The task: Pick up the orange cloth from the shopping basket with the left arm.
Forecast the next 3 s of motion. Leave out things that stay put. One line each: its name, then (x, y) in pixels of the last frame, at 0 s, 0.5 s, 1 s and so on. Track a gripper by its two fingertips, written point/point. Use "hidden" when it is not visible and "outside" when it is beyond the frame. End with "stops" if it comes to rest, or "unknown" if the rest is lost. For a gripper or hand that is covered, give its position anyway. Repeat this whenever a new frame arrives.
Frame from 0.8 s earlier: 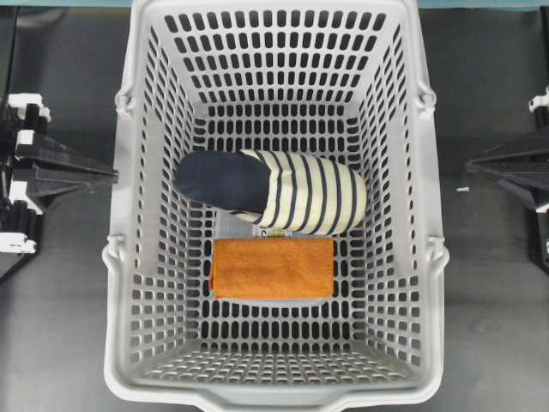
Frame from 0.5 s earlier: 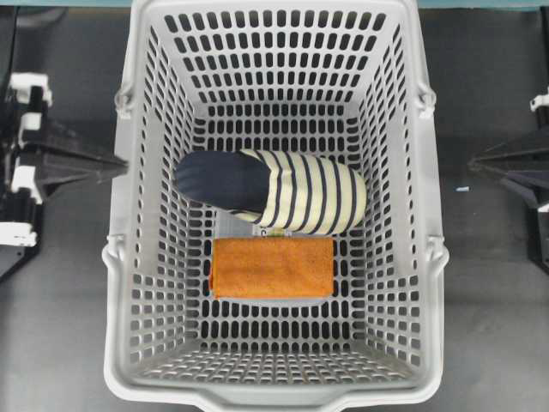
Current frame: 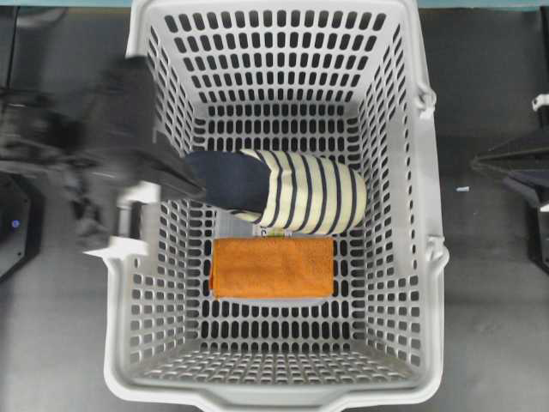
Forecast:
orange cloth: (272, 268) (272, 268) (272, 268) (272, 268) (272, 267) (278, 252) (282, 240)
left gripper: (205, 186)/(202, 194) (264, 189)/(256, 243) (269, 219)/(265, 273) (271, 240)/(269, 281) (271, 253)/(270, 266) (277, 234)/(276, 247) (281, 219)/(280, 233)

